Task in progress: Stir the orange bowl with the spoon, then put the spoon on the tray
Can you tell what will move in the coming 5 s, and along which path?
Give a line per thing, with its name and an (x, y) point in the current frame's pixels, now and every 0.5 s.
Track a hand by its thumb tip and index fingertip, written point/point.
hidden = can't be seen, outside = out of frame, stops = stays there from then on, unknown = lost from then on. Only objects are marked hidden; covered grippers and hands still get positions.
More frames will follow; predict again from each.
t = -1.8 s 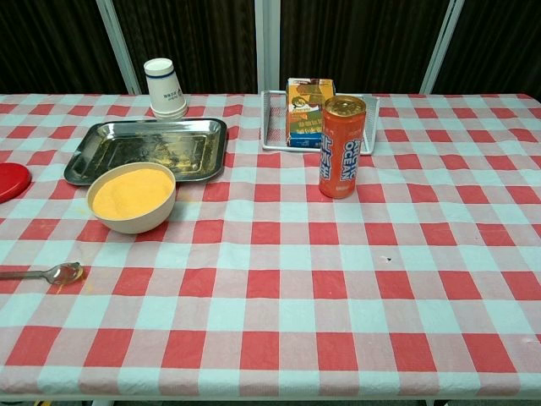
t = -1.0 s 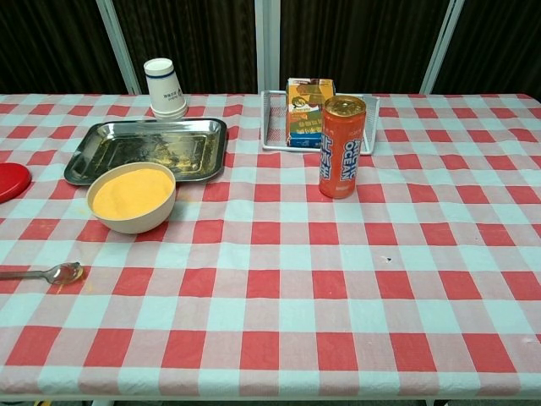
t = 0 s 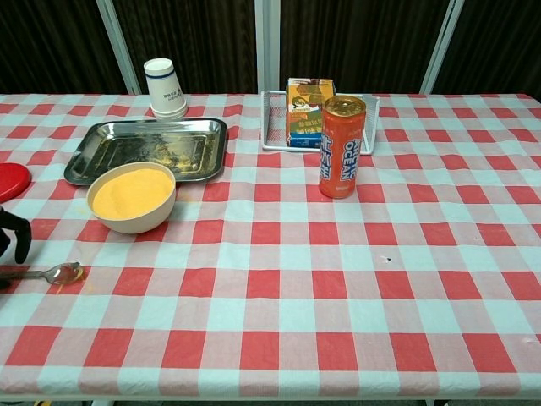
metal spoon: (41, 274) (38, 277) (30, 171) (75, 178) (99, 183) (103, 184) (103, 184) (103, 185) (96, 181) (95, 157) (108, 171)
five-fingered robot hand: (8, 282)/(19, 261) (13, 275)/(20, 266) (3, 172)/(11, 160) (49, 177)/(56, 167) (72, 182)/(84, 168) (75, 186)/(86, 172) (77, 189)/(84, 177) (79, 187)/(85, 178) (73, 178)/(79, 169) (68, 142)/(77, 134) (83, 158)/(93, 151)

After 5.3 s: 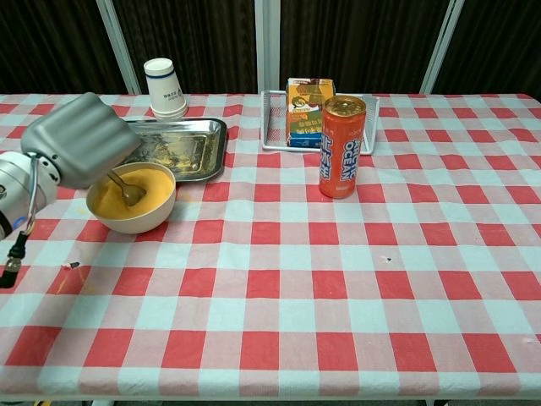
metal spoon: (117, 179) (118, 183) (104, 167) (107, 164) (114, 173) (119, 181) (112, 175) (100, 163) (105, 158) (107, 147) (108, 151)
five-fingered robot hand: (93, 167)/(103, 161) (99, 178)/(108, 168) (80, 158)/(87, 150) (85, 152)/(94, 144) (92, 161)/(103, 154) (96, 172)/(106, 163) (89, 167)/(98, 157) (76, 155)/(84, 145) (83, 145)/(93, 137) (88, 137)/(99, 130) (89, 141)/(100, 134)

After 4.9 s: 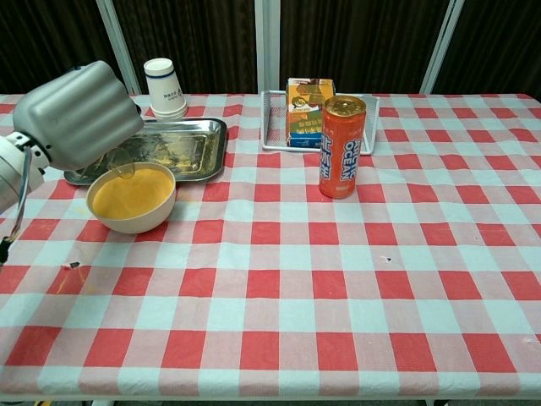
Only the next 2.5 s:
metal spoon: (109, 151) (103, 151) (115, 142) (123, 134) (129, 144) (129, 156)
five-fingered robot hand: (90, 141)/(101, 134) (85, 141)/(96, 133) (94, 132)/(104, 124) (103, 133)/(110, 124) (105, 140)/(112, 130) (41, 110)/(51, 81)

